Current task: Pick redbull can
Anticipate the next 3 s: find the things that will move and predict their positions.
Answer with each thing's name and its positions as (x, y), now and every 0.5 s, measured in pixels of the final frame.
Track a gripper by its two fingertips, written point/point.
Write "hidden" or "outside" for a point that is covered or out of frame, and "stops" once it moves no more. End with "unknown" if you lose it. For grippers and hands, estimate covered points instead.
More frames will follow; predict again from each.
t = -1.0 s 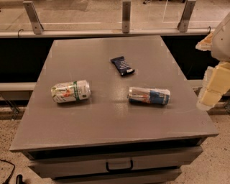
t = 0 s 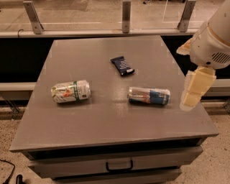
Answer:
blue and silver Red Bull can: (149, 96) (149, 96) (149, 96) (149, 96) (149, 96) (150, 92) (151, 83)
robot gripper: (185, 109)/(178, 52) (169, 111)/(162, 61) (160, 114)/(154, 67) (153, 113)/(148, 75) (148, 107)/(144, 86) (148, 100)/(145, 86) (150, 90)/(147, 77)

